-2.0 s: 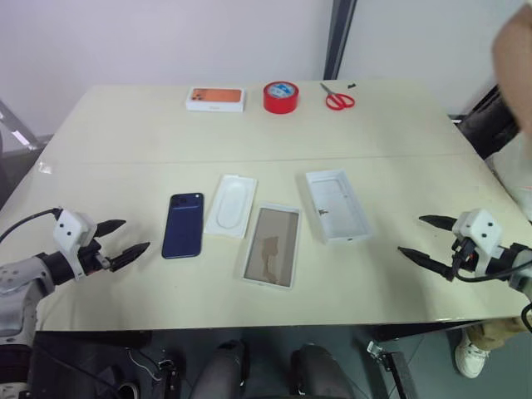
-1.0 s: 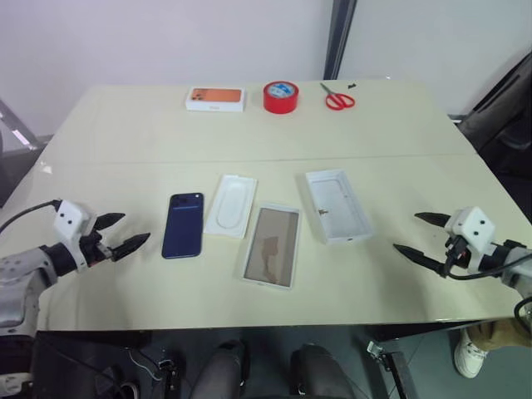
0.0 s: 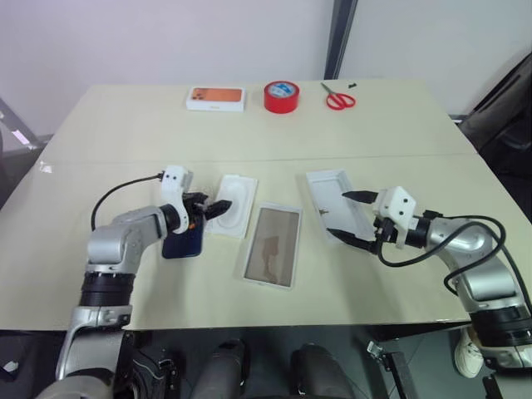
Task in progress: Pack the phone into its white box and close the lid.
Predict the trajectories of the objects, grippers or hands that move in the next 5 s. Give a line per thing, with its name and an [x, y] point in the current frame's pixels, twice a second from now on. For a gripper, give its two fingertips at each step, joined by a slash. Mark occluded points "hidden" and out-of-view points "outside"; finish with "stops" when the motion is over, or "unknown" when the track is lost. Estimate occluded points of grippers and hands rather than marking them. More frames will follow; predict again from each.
white moulded insert tray: [231, 205] [235, 208] [239, 210] [240, 209] [238, 205] [236, 200] [239, 194] [244, 185] [252, 185] [263, 194] [266, 202]
white box base with brown interior: [273, 246] [274, 246] [275, 247] [276, 247] [277, 247] [278, 248] [276, 238] [273, 221] [270, 209] stops
left gripper: [209, 196]/[232, 202] [219, 203]/[234, 205] [229, 209]/[237, 208] [231, 210]/[236, 207] [227, 207]/[231, 204] [224, 203]/[227, 200] [225, 197]/[229, 195] [230, 189]/[234, 187] [238, 189]/[242, 186] [250, 203]/[252, 194] [253, 204]/[266, 192]
right gripper: [342, 195]/[326, 229] [343, 193]/[327, 228] [344, 192]/[327, 226] [333, 200]/[319, 236] [306, 222]/[298, 261] [279, 243]/[277, 287] [268, 252]/[270, 287] [269, 243]/[270, 262] [277, 226]/[277, 245] [315, 209]/[311, 228] [316, 199]/[309, 218]

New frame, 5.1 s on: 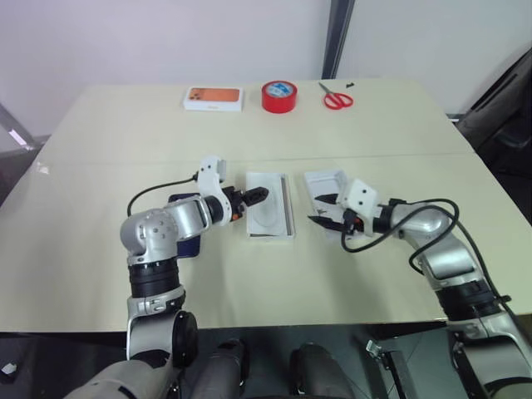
dark blue phone: [184, 225] [184, 225] [184, 225] [184, 225] [184, 225] [187, 225] [190, 225] [195, 224] [196, 223] stops
left gripper: [253, 204]/[269, 191] [215, 186]/[240, 192] [194, 181]/[217, 193] [194, 182]/[217, 193] [191, 185]/[214, 194] [176, 198]/[195, 201] [181, 213]/[194, 210] [187, 224]/[194, 218] [189, 225]/[195, 220] [191, 227]/[196, 222] [193, 226]/[198, 222]
right gripper: [314, 198]/[307, 216] [277, 194]/[275, 197] [264, 216]/[263, 219] [266, 215]/[265, 218] [264, 207]/[263, 210] [244, 207]/[242, 211] [222, 223]/[221, 227] [207, 234]/[206, 238] [209, 225]/[208, 229] [211, 216]/[209, 221] [219, 212]/[217, 218]

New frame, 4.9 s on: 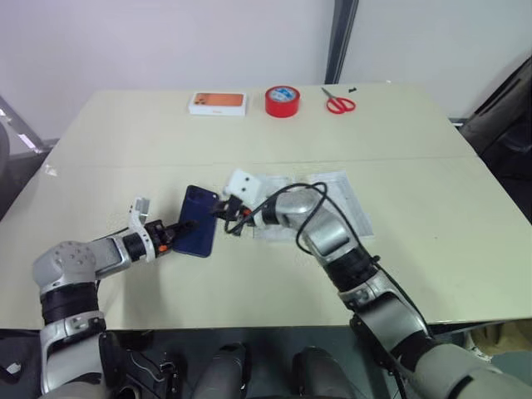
dark blue phone: [196, 221] [200, 214] [203, 211] [204, 210] [207, 209] [208, 195] [228, 194] [244, 205] [258, 215] [258, 215] [274, 214]
white moulded insert tray: [269, 206] [270, 206] [272, 206] [272, 205] [270, 207] [261, 212] [254, 214] [256, 214] hidden hidden hidden
white box base with brown interior: [270, 208] [271, 207] [272, 207] [272, 206] [270, 207] [261, 214] [254, 215] [256, 216] [257, 216] [257, 216] [275, 215]
left gripper: [192, 228]/[197, 224] [197, 221]/[202, 217] [201, 217]/[206, 213] [203, 217]/[208, 212] [206, 216]/[211, 212] [207, 204]/[212, 200] [227, 202]/[232, 198] [237, 213]/[244, 206] [235, 216]/[249, 201] [234, 217]/[240, 209] [250, 215]/[254, 211]
right gripper: [213, 209]/[210, 214] [244, 225]/[243, 235] [263, 239]/[263, 244] [264, 236]/[264, 242] [266, 236]/[266, 242] [256, 244]/[256, 249] [255, 238]/[254, 255] [284, 221]/[281, 246] [290, 211]/[285, 231] [285, 209]/[283, 216] [297, 205]/[296, 208]

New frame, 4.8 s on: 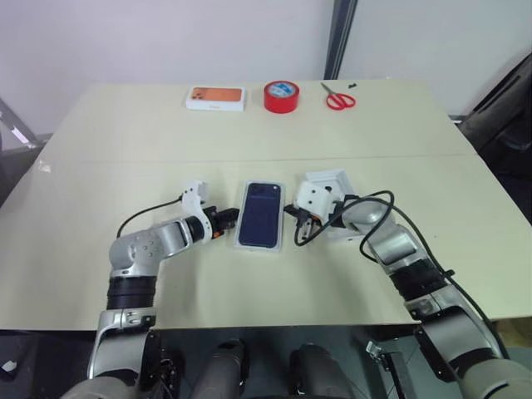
dark blue phone: [260, 215] [295, 212] [308, 214] stops
white box base with brown interior: [260, 216] [296, 213] [309, 215] stops
white box lid with blue phone picture: [338, 206] [353, 204] [367, 206] [372, 205] [371, 205] [369, 204] [366, 203] [364, 203] [336, 170] [286, 156] [263, 181]
left gripper: [237, 216]/[240, 212] [270, 214]/[274, 210] [283, 214]/[287, 211] [248, 202]/[254, 200] [235, 204]/[244, 216] [223, 205]/[233, 232] [229, 209]/[239, 236] [233, 211]/[244, 237] [232, 205]/[244, 231] [226, 192]/[241, 216] [226, 187]/[243, 208]
right gripper: [284, 208]/[283, 210] [315, 201]/[314, 204] [330, 207]/[329, 210] [343, 199]/[341, 202] [346, 207]/[339, 209] [348, 215]/[338, 216] [346, 216]/[339, 217] [345, 215]/[341, 214] [322, 182]/[319, 180] [280, 165]/[276, 163] [259, 187]/[255, 184]

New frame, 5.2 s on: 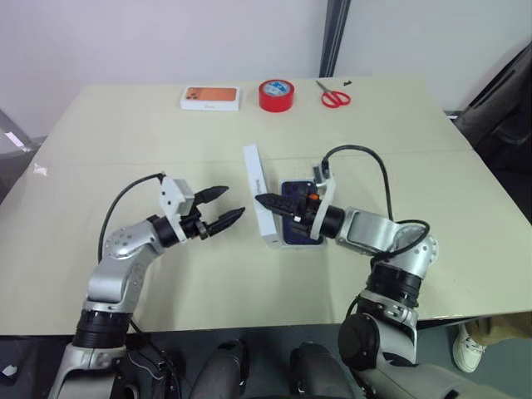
white box lid with blue phone picture: [262, 195] [261, 199] [270, 205] [292, 203] [296, 211] [300, 212] [308, 211] stops
left gripper: [229, 187]/[245, 208] [249, 203]/[252, 206] [255, 202]/[258, 204] [281, 200]/[282, 203] [275, 196]/[277, 198] [269, 205]/[271, 207] [281, 210]/[283, 213] [283, 204]/[285, 206] [272, 196]/[277, 201] [251, 193]/[263, 206] [234, 190]/[251, 209]
right gripper: [258, 199]/[254, 197] [258, 199]/[254, 196] [269, 205]/[263, 197] [304, 201]/[291, 181] [331, 198]/[326, 190] [330, 199]/[327, 195] [330, 202]/[328, 199] [338, 197]/[336, 194] [342, 186]/[337, 187] [339, 187]/[326, 200] [337, 189]/[318, 210]

